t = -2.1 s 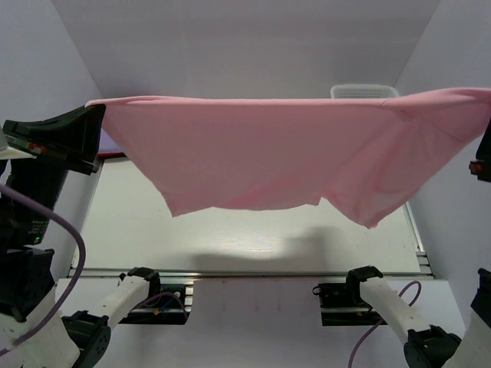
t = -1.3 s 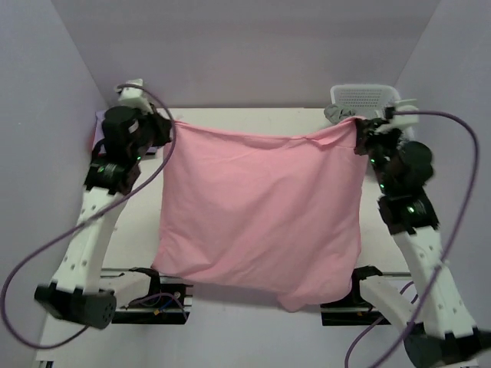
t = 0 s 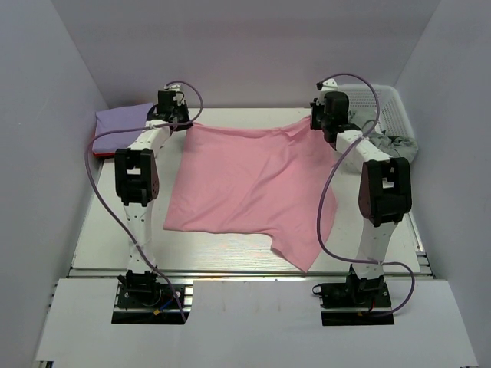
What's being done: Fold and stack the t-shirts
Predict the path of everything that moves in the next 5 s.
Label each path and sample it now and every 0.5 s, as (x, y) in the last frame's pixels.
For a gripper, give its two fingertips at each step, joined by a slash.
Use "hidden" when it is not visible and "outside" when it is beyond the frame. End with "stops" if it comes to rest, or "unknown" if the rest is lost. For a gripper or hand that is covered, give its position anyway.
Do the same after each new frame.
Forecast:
pink t-shirt: (256, 184) (256, 190) (256, 200) (256, 204) (256, 204) (256, 202) (250, 183) (245, 179) stops
robot's left gripper: (191, 123)/(191, 123) (187, 138)/(187, 138) (184, 168)/(184, 168) (163, 174)/(181, 168) (186, 157)/(199, 153) (193, 172)/(202, 168) (184, 163)/(193, 159) (173, 152)/(193, 146) (152, 217)/(173, 202) (155, 230)/(165, 221) (158, 221)/(166, 214)
robot's right gripper: (313, 116)/(313, 116) (314, 139)/(314, 139) (313, 180)/(313, 180) (307, 203)/(329, 207) (307, 178)/(328, 181) (301, 177)/(321, 182) (296, 147)/(315, 152) (291, 147)/(311, 147) (295, 196)/(315, 197) (294, 212)/(314, 213) (295, 223)/(314, 224)

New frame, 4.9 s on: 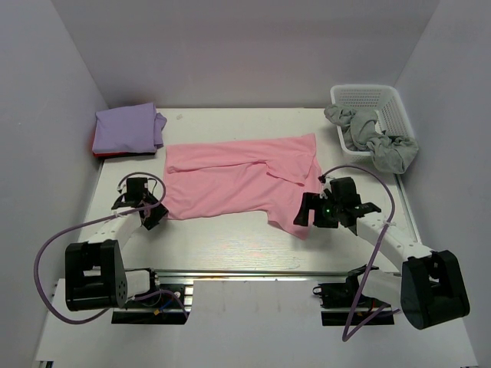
pink t-shirt: (246, 179) (247, 179) (246, 179) (245, 176) (244, 166) (245, 162) (245, 157) (244, 156) (245, 159) (244, 180) (243, 194)
robot's left gripper: (157, 222)/(166, 214) (165, 213)/(165, 213) (165, 213)/(165, 213) (168, 203)/(168, 203) (162, 170)/(162, 170) (167, 155)/(167, 155) (167, 149)/(179, 140) (175, 143)/(191, 132) (184, 160)/(201, 150) (206, 228)/(222, 220) (212, 252)/(230, 247)
robot's right gripper: (295, 221)/(314, 222) (289, 230)/(308, 231) (298, 231)/(298, 231) (299, 212)/(299, 212) (311, 169)/(311, 169) (309, 145)/(309, 145) (297, 136)/(314, 140) (286, 153)/(305, 156) (296, 160)/(314, 167) (284, 141)/(300, 146) (271, 136)/(286, 137)

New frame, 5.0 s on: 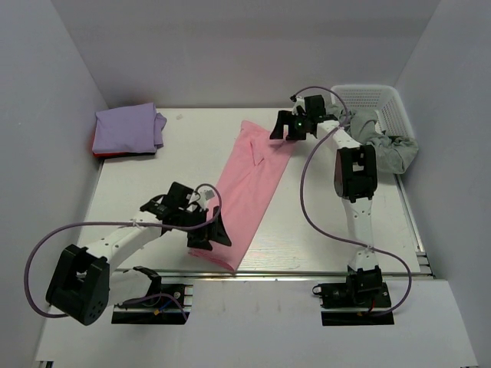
pink t-shirt: (242, 195) (242, 195) (242, 195) (237, 198) (232, 202) (229, 202) stops
robot's left gripper: (212, 248)/(231, 244) (197, 211)/(220, 207) (180, 211)/(204, 203) (180, 216)/(203, 207) (179, 217)/(202, 209) (176, 222)/(200, 214) (175, 225)/(199, 216) (175, 225)/(198, 216) (186, 215)/(209, 208) (202, 175)/(225, 172) (196, 175)/(219, 173)
robot's right gripper: (271, 136)/(286, 137) (256, 154)/(272, 150) (246, 165)/(261, 161) (228, 169)/(242, 162) (225, 179)/(239, 167) (216, 179)/(230, 164) (210, 184)/(220, 167) (213, 185)/(226, 171) (246, 175)/(246, 175) (251, 180)/(251, 180) (247, 169)/(259, 165)

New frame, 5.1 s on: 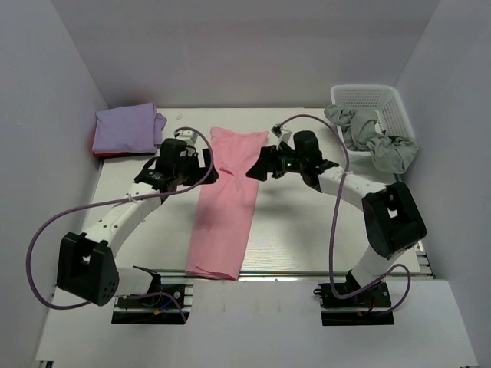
pink t-shirt: (228, 202) (228, 202) (234, 190) (244, 170) (245, 169) (245, 169) (246, 171) (247, 173) (248, 175) (248, 173) (246, 164)
robot's left gripper: (193, 176)/(217, 175) (183, 201)/(207, 196) (186, 206)/(210, 201) (197, 211)/(220, 207) (219, 228)/(238, 229) (236, 232)/(239, 233) (233, 233)/(233, 233) (232, 235)/(232, 235) (231, 237)/(231, 237) (231, 239)/(231, 239) (237, 208)/(237, 208)
robot's right gripper: (246, 174)/(260, 169) (232, 206)/(248, 198) (235, 177)/(253, 174) (249, 162)/(268, 157) (267, 214)/(282, 207) (276, 216)/(278, 216) (283, 212)/(283, 212) (278, 228)/(286, 225) (278, 225)/(289, 223) (280, 232)/(280, 232) (274, 200)/(274, 200)

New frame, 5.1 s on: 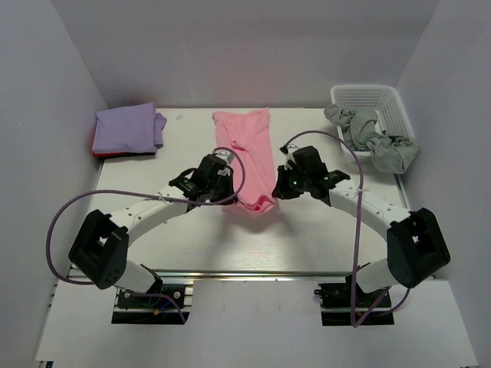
pink t-shirt: (246, 163) (246, 154) (246, 149) (245, 146) (244, 145) (244, 145) (244, 145) (247, 148) (247, 164) (248, 180) (248, 182)
robot's left gripper: (235, 199)/(235, 199) (229, 170)/(229, 170) (224, 151)/(224, 151) (224, 150)/(224, 150) (204, 146)/(225, 140) (209, 175)/(230, 173) (215, 185)/(228, 184) (227, 186)/(227, 186) (229, 199)/(229, 199) (234, 208)/(234, 208) (226, 198)/(226, 198)
robot's right gripper: (273, 193)/(273, 193) (271, 163)/(271, 163) (268, 146)/(268, 146) (267, 145)/(267, 145) (257, 138)/(273, 134) (262, 168)/(278, 167) (270, 176)/(277, 178) (272, 182)/(272, 182) (278, 199)/(278, 199) (281, 202)/(281, 202) (283, 186)/(283, 186)

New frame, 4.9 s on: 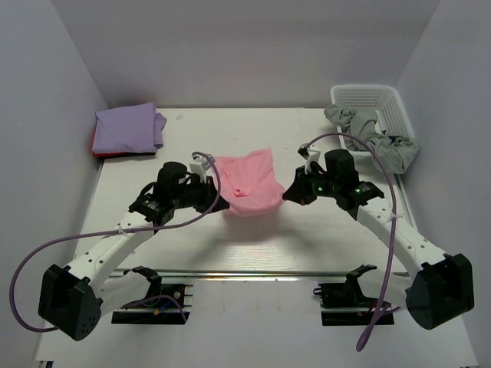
pink t-shirt: (249, 183) (247, 177) (245, 172) (244, 167) (244, 162) (243, 157) (243, 157) (243, 159) (242, 177) (243, 203) (244, 204)
robot's left gripper: (229, 204)/(229, 204) (220, 178)/(220, 178) (212, 163)/(212, 163) (209, 154)/(209, 154) (203, 145)/(213, 141) (198, 149)/(218, 143) (208, 158)/(227, 154) (226, 137)/(242, 134) (225, 168)/(240, 166) (217, 165)/(235, 168) (218, 184)/(236, 183)
robot's right gripper: (283, 194)/(283, 194) (279, 164)/(279, 164) (274, 151)/(274, 151) (269, 141)/(269, 141) (262, 134)/(263, 134) (258, 140)/(274, 136) (252, 145)/(266, 140) (250, 159)/(262, 157) (256, 195)/(267, 192) (255, 211)/(266, 203) (240, 189)/(250, 183)

